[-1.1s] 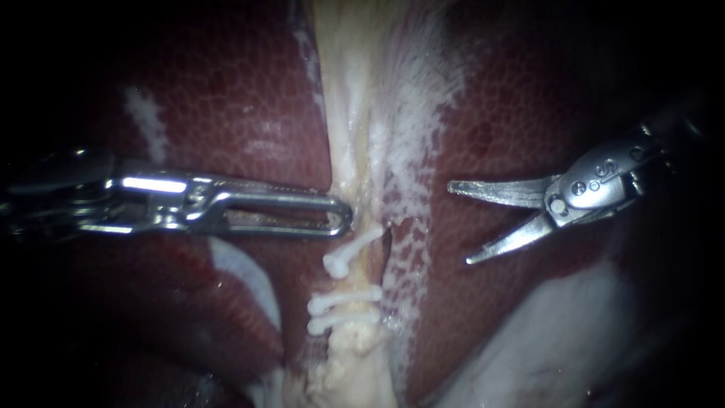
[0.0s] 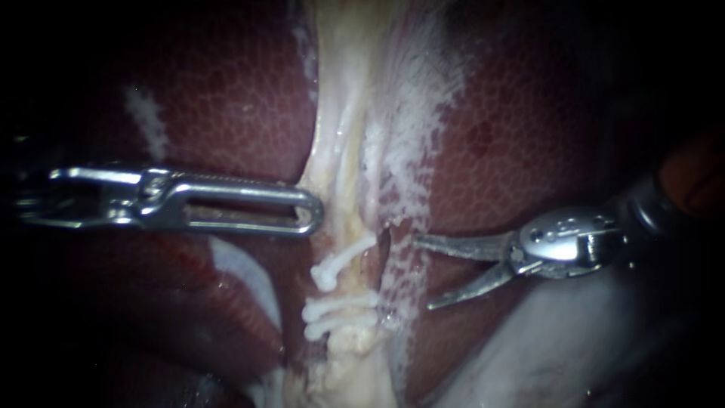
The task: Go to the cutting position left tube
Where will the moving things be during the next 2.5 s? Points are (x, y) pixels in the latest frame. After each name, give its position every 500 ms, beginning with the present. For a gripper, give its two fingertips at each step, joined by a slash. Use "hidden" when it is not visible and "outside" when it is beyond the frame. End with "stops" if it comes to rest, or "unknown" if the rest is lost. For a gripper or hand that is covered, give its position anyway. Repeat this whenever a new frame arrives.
pale tube with white clips: (348, 254) (339, 255) (329, 256) (324, 257) stops
left gripper: (323, 215)/(318, 210) (307, 209)/(302, 203) (291, 202)/(286, 197) (281, 198)/(276, 193) stops
right gripper: (413, 240)/(429, 307) (384, 252)/(394, 316) (355, 263)/(360, 325) (337, 270)/(335, 331) (332, 271)/(319, 331) (325, 271)/(305, 330)

